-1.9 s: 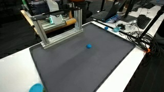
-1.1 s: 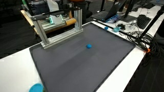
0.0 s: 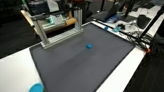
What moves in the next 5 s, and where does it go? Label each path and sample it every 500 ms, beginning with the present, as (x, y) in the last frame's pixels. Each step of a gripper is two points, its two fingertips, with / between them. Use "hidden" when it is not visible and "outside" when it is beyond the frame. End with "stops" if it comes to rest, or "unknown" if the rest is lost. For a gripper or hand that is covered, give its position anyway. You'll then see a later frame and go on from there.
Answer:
wooden dough roller: (70, 18) (70, 18) (70, 18) (70, 18) (71, 18) (71, 18) (71, 18) (73, 18) (81, 19) (87, 25) (88, 28)
gripper: (64, 4)/(73, 3) (64, 5)/(73, 4) (64, 5)/(74, 4) (65, 6)/(74, 5) (66, 7)/(73, 6) (66, 7)/(73, 6) (67, 7)/(72, 6) (69, 7)/(73, 6) (76, 6)/(81, 5) (84, 10)/(89, 9) (85, 15)/(90, 14)

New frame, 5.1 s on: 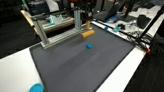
wooden dough roller: (88, 29) (90, 33) (90, 37) (89, 39) (89, 40) stops
gripper: (85, 16)/(90, 15) (88, 24)/(93, 22) (88, 28)/(92, 26) (87, 30)/(91, 29) (87, 31)/(92, 30) stops

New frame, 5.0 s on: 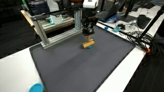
wooden dough roller: (88, 40) (88, 40) (88, 40) (89, 40) (89, 41) (89, 41) (89, 42) (88, 43) (86, 45) stops
blue dough: (89, 47) (89, 46) (89, 46) (89, 47) (89, 47) (89, 47) (89, 48) (88, 49) (87, 51) (87, 52) (88, 50)
gripper: (87, 32)/(91, 31) (87, 32)/(91, 31) (86, 32)/(91, 31) (88, 33)/(92, 31) (88, 33)/(93, 32) (88, 33)/(93, 32) (88, 33)/(93, 33) (87, 34)/(92, 34) (87, 34)/(92, 34) (81, 38)/(86, 38) (83, 37)/(88, 36)

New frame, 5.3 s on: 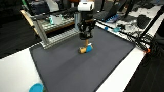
wooden dough roller: (86, 45) (93, 39) (93, 36) (91, 41) (88, 44) (86, 45) (87, 44) (90, 41) (90, 38) (87, 35) (84, 34)
blue dough: (88, 49) (94, 44) (95, 42) (93, 46) (89, 49) (87, 50) (87, 49) stops
gripper: (84, 36)/(89, 35) (89, 32)/(94, 30) (90, 28)/(95, 26) (89, 34)/(93, 32) (84, 37)/(89, 36) (85, 36)/(90, 35) (85, 37)/(89, 34) (87, 34)/(91, 32) (89, 29)/(92, 27) (88, 24)/(90, 22) (86, 24)/(87, 22)

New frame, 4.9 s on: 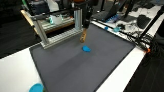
wooden dough roller: (84, 34) (85, 33) (86, 33) (87, 34) (88, 38) (88, 40) (89, 39) (90, 40) (90, 42) (88, 43) (88, 44)
gripper: (86, 24)/(87, 22) (94, 21)/(93, 19) (92, 19)/(89, 16) (90, 22)/(87, 19) (92, 28)/(87, 26) (93, 31)/(89, 29) (93, 32)/(88, 29) (94, 30)/(89, 28) (93, 34)/(89, 32) (92, 36)/(87, 34) (91, 37)/(87, 34)

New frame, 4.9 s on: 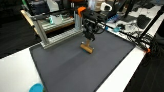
wooden dough roller: (87, 44) (88, 44) (89, 43) (91, 41) (90, 42) (90, 42) (89, 43) (88, 44) (87, 44) (86, 45) (84, 46)
gripper: (92, 37)/(87, 34) (90, 37)/(86, 35) (91, 37)/(86, 35) (93, 35)/(89, 33) (93, 23)/(89, 21) (92, 30)/(88, 27) (90, 37)/(87, 34) (90, 37)/(87, 34) (89, 38)/(86, 35) (88, 38)/(85, 35) (86, 39)/(83, 36)

